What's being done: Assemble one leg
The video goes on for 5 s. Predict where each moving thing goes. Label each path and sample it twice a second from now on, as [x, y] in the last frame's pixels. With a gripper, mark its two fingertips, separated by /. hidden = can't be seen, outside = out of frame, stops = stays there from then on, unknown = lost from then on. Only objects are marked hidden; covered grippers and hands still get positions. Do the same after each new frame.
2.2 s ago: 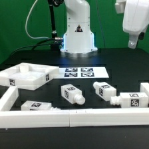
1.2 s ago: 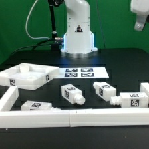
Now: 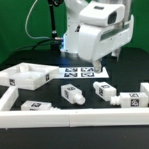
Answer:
white table leg: [105, 91] [105, 91] [105, 91] [105, 89] [105, 82] [105, 68] [105, 71] [104, 74] stops
gripper: [99, 73]/[111, 65] [98, 73]/[111, 65] [94, 92]/[111, 85] [100, 94]/[112, 88] [101, 81]/[109, 79] [101, 69]/[110, 68] [101, 73]/[109, 72] [97, 73]/[111, 71] [87, 64]/[107, 60] [81, 71]/[100, 66] [62, 80]/[82, 74]

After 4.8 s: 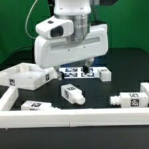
white table leg: [73, 94] [73, 94] [73, 94] [71, 93] [62, 86] stops
gripper: [62, 79]/[83, 74] [60, 83]/[80, 77] [59, 95]/[76, 89] [63, 89]/[72, 86] [55, 85]/[63, 83] [53, 82]/[70, 78] [86, 80]/[107, 74] [88, 82]/[109, 76] [122, 95]/[134, 86] [121, 96]/[133, 87] [132, 105]/[138, 95]

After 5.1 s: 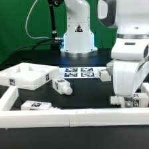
white table leg: [131, 101] [131, 100] [119, 73] [123, 68] [131, 70] [132, 74] [132, 75] stops
gripper: [130, 106]/[137, 96] [132, 104]/[136, 98] [119, 74]/[123, 71] [120, 69]/[124, 67] [132, 72]/[136, 70] [132, 75]/[136, 72] [113, 55]/[122, 51] [92, 54]/[103, 49] [81, 56]/[90, 50] [35, 58]/[46, 53] [35, 60]/[46, 54]

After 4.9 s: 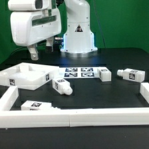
white square tabletop: [27, 76] [27, 76] [27, 76] [27, 76] [28, 74] [31, 68] [63, 56] [99, 72] [105, 79] [113, 91] [118, 99]
gripper: [36, 59]/[47, 53] [3, 76]/[16, 69] [2, 79]/[14, 71] [5, 87]/[18, 79] [10, 84]/[14, 81] [13, 75]/[14, 74] [34, 58]/[36, 58] [64, 75]/[66, 75] [65, 76]/[67, 75] [79, 91]/[81, 90] [85, 100]/[87, 100]

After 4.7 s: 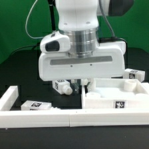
white table leg: [104, 74] [104, 74] [104, 74] [104, 74] [104, 74] [104, 74] [104, 74] [104, 74] [104, 74] [104, 74] [110, 69]
white square tabletop: [118, 97] [119, 99] stops
gripper: [83, 94]/[85, 94] [85, 100]/[87, 100] [81, 100]/[90, 100] [90, 71]/[115, 70] [94, 69]/[118, 68] [97, 64]/[119, 63] [99, 66]/[121, 65] [96, 72]/[117, 71] [96, 72]/[116, 71] [96, 73]/[114, 72] [101, 72]/[109, 72]

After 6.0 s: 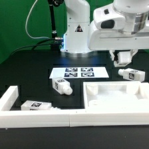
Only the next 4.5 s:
white table leg: [123, 59] [137, 52] [138, 57] [139, 63] [141, 66] [147, 74] [148, 81] [147, 84] [146, 86] [146, 88]
gripper: [116, 60]/[126, 60] [129, 54]/[140, 53] [130, 57]/[141, 56] [132, 65]/[144, 64] [132, 65]/[144, 64] [142, 72]/outside [144, 82]/outside [140, 83]/outside [140, 87]/outside [139, 88]/outside

